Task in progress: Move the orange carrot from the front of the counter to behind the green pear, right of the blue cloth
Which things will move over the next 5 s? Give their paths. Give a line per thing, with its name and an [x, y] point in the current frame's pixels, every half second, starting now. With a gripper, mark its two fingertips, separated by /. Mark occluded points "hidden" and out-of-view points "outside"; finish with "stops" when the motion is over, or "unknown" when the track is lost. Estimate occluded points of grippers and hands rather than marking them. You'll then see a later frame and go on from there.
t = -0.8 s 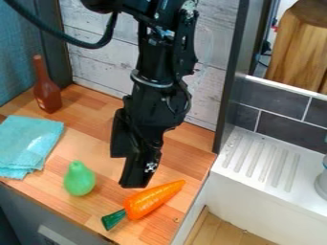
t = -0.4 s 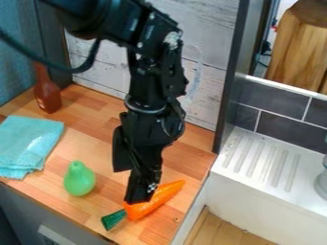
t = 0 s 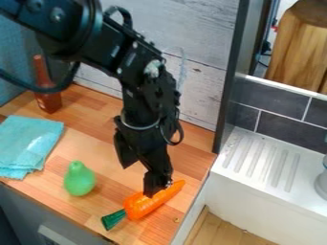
orange toy carrot: [144, 204] [144, 203] [146, 199] [143, 185] [122, 126] [91, 114] [90, 119] [92, 128] [93, 132] stops
black robot gripper: [129, 166]/[153, 194] [138, 180]/[162, 207] [141, 187]/[160, 208] [139, 181]/[155, 197] [118, 125]/[137, 135] [86, 114]/[106, 121] [85, 119]/[105, 125] [87, 128]/[105, 133] [84, 131]/[107, 139] [92, 109]/[120, 119] [92, 101]/[122, 117]

